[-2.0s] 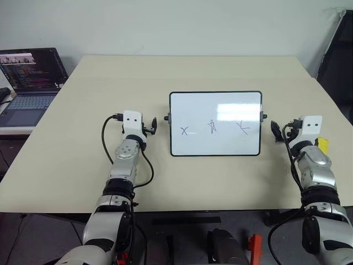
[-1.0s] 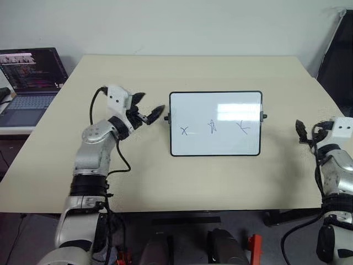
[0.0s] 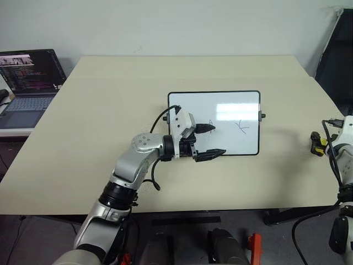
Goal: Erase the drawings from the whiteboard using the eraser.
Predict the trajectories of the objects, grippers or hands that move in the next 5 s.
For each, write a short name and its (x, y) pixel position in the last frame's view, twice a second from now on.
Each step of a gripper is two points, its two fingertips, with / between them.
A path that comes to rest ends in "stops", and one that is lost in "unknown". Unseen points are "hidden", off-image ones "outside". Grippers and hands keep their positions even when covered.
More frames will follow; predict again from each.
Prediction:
yellow and black eraser: (318, 145) (318, 145) (318, 145) (320, 145) (321, 145) (279, 135) (227, 124) (190, 118) (187, 133) (191, 116) (200, 148)
left gripper: (226, 151)/(216, 128) (226, 148)/(214, 125) (226, 145)/(213, 123) (226, 145)/(213, 123) (226, 145)/(213, 124) (201, 147)/(188, 127) (172, 150)/(158, 130) (154, 155)/(139, 135) (155, 152)/(140, 133) (159, 150)/(144, 130) (161, 149)/(148, 127)
right gripper: (314, 132)/(335, 136) (314, 137)/(331, 138) (314, 141)/(328, 139) (313, 142)/(328, 141) (312, 144)/(328, 143) (268, 136)/(284, 132) (216, 125)/(229, 119) (180, 120)/(191, 113) (186, 137)/(188, 128) (189, 120)/(194, 112) (195, 152)/(200, 143)

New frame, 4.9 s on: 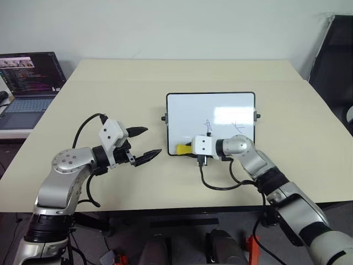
yellow and black eraser: (185, 150) (257, 141) (289, 134) (290, 131) (268, 121) (226, 113) (216, 114) (210, 142) (267, 121) (306, 119) (307, 120)
left gripper: (162, 150)/(148, 129) (160, 144)/(148, 122) (160, 141)/(149, 118) (160, 141)/(150, 118) (164, 142)/(154, 119) (173, 145)/(163, 122) (173, 148)/(164, 125) (173, 148)/(164, 125) (175, 140)/(165, 116) (171, 134)/(161, 112) (169, 134)/(160, 111)
right gripper: (183, 154)/(186, 145) (245, 143)/(258, 137) (273, 134)/(290, 130) (274, 131)/(292, 127) (255, 122)/(271, 117) (219, 116)/(229, 109) (213, 117)/(220, 109) (206, 146)/(212, 137) (254, 122)/(270, 117) (289, 119)/(309, 116) (290, 119)/(310, 117)

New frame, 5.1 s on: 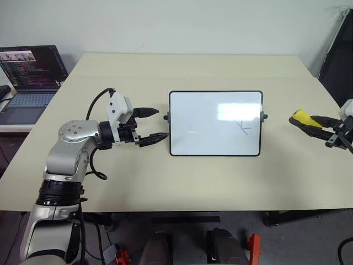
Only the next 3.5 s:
yellow and black eraser: (306, 120) (284, 122) (262, 124) (252, 120) (236, 158) (250, 125) (245, 131) (233, 136)
left gripper: (169, 134)/(159, 111) (174, 138)/(164, 115) (178, 141)/(169, 118) (183, 145)/(174, 121) (185, 143)/(175, 120) stops
right gripper: (289, 119)/(309, 117) (271, 123)/(287, 119) (254, 126)/(266, 121) (243, 119)/(256, 115) (226, 158)/(238, 153) (244, 126)/(255, 121) (240, 134)/(250, 127) (229, 139)/(238, 132)

